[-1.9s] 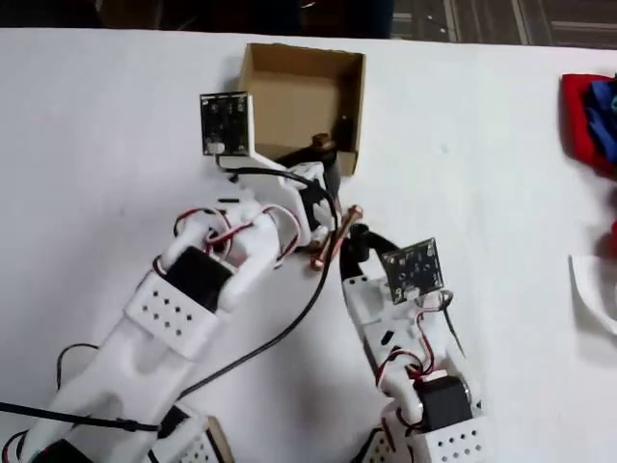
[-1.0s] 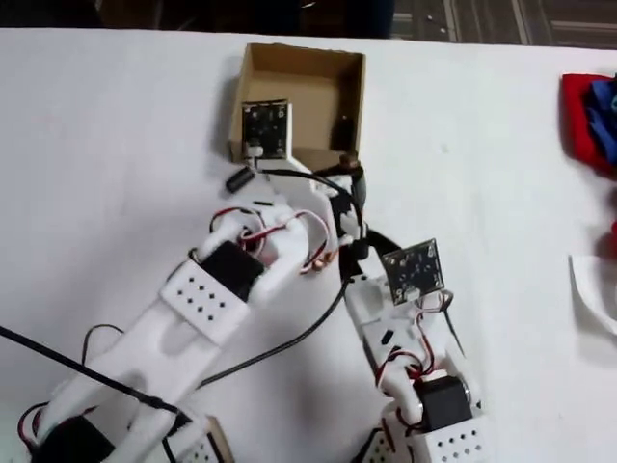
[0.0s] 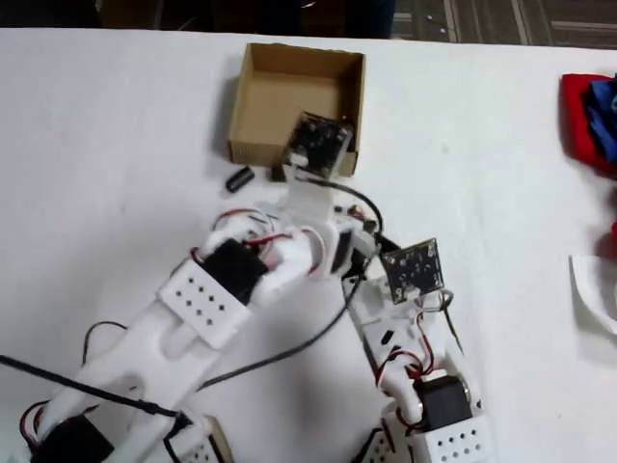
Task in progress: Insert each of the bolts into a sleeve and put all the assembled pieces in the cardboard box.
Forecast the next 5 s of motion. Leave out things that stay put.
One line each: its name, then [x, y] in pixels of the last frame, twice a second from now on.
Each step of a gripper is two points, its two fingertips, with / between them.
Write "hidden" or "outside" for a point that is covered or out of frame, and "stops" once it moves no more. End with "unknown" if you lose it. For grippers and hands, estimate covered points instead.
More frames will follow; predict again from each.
copper bolt: [360, 246] [367, 247] [387, 211] [391, 158] hidden hidden hidden hidden [327, 131] stops
black sleeve: hidden [367, 247] [387, 211] [391, 158] hidden hidden hidden hidden [326, 130] stops
left gripper: [350, 213]/[371, 229] [277, 184]/[300, 191] [185, 222]/[204, 226] [174, 254]/[193, 258] stops
right gripper: [347, 243]/[370, 238] [356, 241]/[380, 238] [374, 204]/[398, 204] [370, 149]/[394, 149] [350, 138]/[372, 136] [330, 127]/[349, 124] [321, 130]/[340, 127] [319, 130]/[342, 126] [332, 120]/[355, 119] [379, 117]/[402, 120] [374, 121]/[396, 122]

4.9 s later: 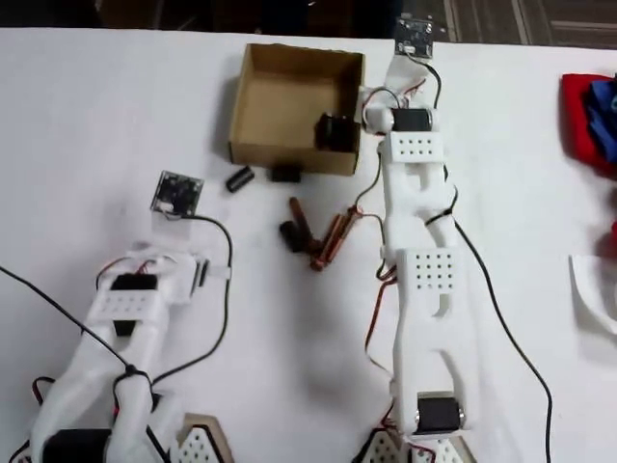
left gripper: [174, 254]/[193, 258] [167, 254]/[186, 256] [119, 260]/[138, 257] [103, 264]/[122, 258] stops
right gripper: [376, 123]/[397, 124] [368, 113]/[390, 113] [310, 121]/[330, 112] [258, 165]/[270, 146] [243, 192]/[248, 164] [250, 193]/[250, 163] [251, 193]/[251, 163] [250, 196]/[246, 166] [244, 195]/[237, 168] [240, 191]/[232, 170] [242, 189]/[234, 171]

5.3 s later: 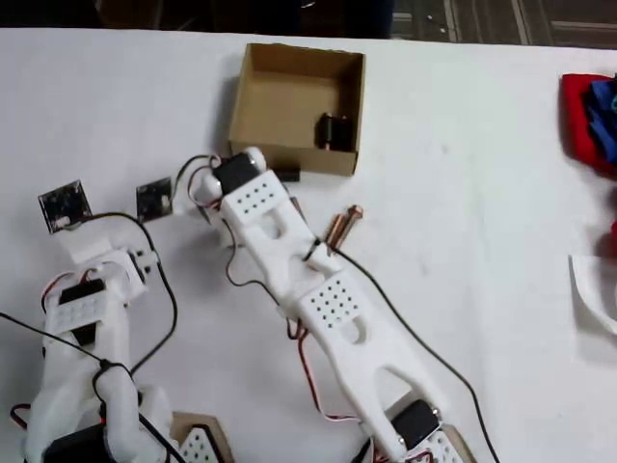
black sleeve: hidden [291, 236] [291, 236] [291, 236] [291, 236] [291, 236] [294, 236] [284, 241] [267, 250] hidden hidden
left gripper: [103, 264]/[122, 258] [105, 263]/[124, 258] [137, 240]/[157, 238] [199, 206]/[216, 213] [244, 201]/[254, 216] [288, 196]/[292, 219] [294, 196]/[291, 222] [302, 204]/[293, 229] [308, 218]/[298, 237] [296, 209]/[290, 224] [273, 192]/[274, 206]
right gripper: [242, 189]/[234, 171] [259, 165]/[263, 149] [342, 151]/[360, 142] [427, 187]/[449, 184] [436, 221]/[457, 221] [444, 255]/[465, 258] stops

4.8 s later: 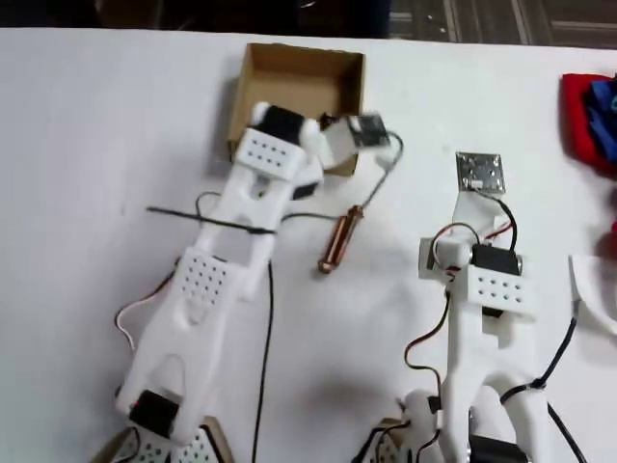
black sleeve: hidden hidden hidden hidden hidden hidden [431, 248] [419, 247] [407, 247] [378, 249] [373, 231]
copper bolt: hidden hidden hidden hidden hidden hidden [276, 164] [281, 181] [286, 197] [294, 177] [337, 177]
left gripper: [279, 188]/[276, 204] [264, 197]/[271, 210] [267, 208]/[272, 225] [266, 193]/[272, 208] [266, 177]/[273, 191] [267, 158]/[278, 169] [271, 142]/[288, 149] [274, 160]/[289, 168] [277, 178]/[291, 186] [286, 154]/[307, 160] [326, 146]/[347, 153]
right gripper: [444, 255]/[465, 258] [444, 255]/[465, 258] [444, 255]/[465, 258] [447, 255]/[468, 258] [450, 255]/[471, 258] [441, 252]/[463, 256] [417, 248]/[441, 250] [405, 246]/[429, 249] [393, 245]/[417, 249] [365, 248]/[389, 250] [362, 228]/[383, 228]

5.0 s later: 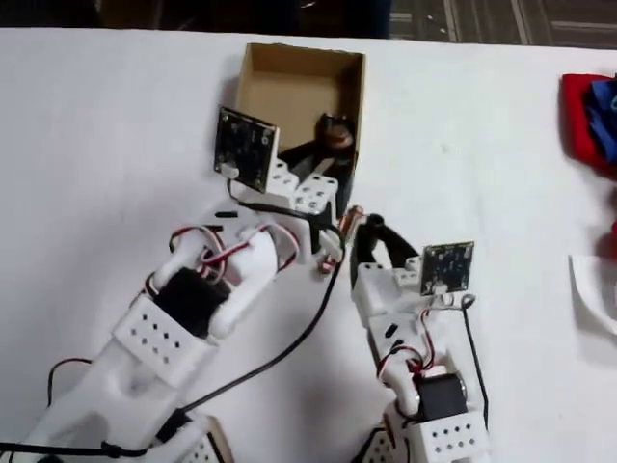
black sleeve: [373, 231] [362, 231] [363, 229] [365, 229] [365, 229] [365, 229] [371, 229] [379, 229] [383, 237] [384, 220] [377, 160]
copper bolt: [337, 177] [359, 201] [360, 190] [362, 190] [368, 198] [364, 212] [371, 219] [378, 227] [383, 240] [384, 223] [377, 167]
left gripper: [326, 146]/[347, 153] [348, 171]/[368, 178] [349, 159]/[370, 166] [351, 159]/[371, 166] [359, 167]/[379, 175] [354, 183]/[373, 190] [306, 180]/[330, 186] [249, 177]/[276, 179] [177, 200]/[202, 200] [148, 265]/[173, 268] [145, 267]/[170, 270]
right gripper: [362, 228]/[383, 228] [352, 228]/[374, 224] [352, 227]/[374, 223] [353, 227]/[375, 223] [354, 227]/[376, 224] [354, 227]/[376, 224] [360, 225]/[383, 224] [368, 223]/[391, 224] [372, 230]/[394, 233] [371, 211]/[396, 213] [367, 162]/[388, 159]

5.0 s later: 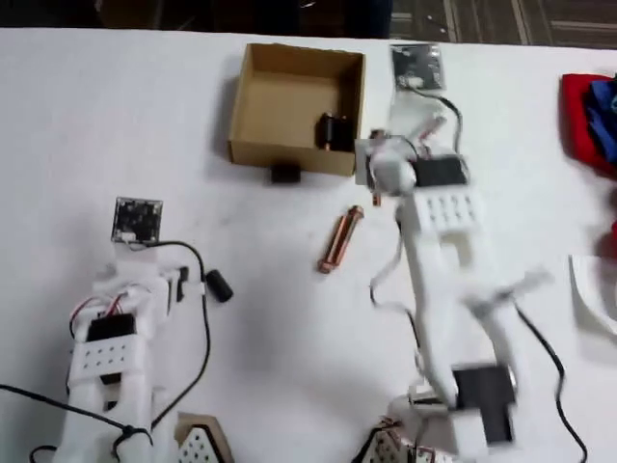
copper bolt: [377, 167] hidden [322, 96] [320, 97] [315, 99] [313, 112] [313, 113] [312, 117] [312, 122] stops
right gripper: [367, 162]/[388, 159] [339, 114]/[359, 111] [318, 96]/[338, 92] [312, 98]/[332, 94] [308, 100]/[328, 96] [306, 112]/[326, 108] [305, 113]/[325, 109] [304, 117]/[324, 113] [303, 122]/[323, 118] stops

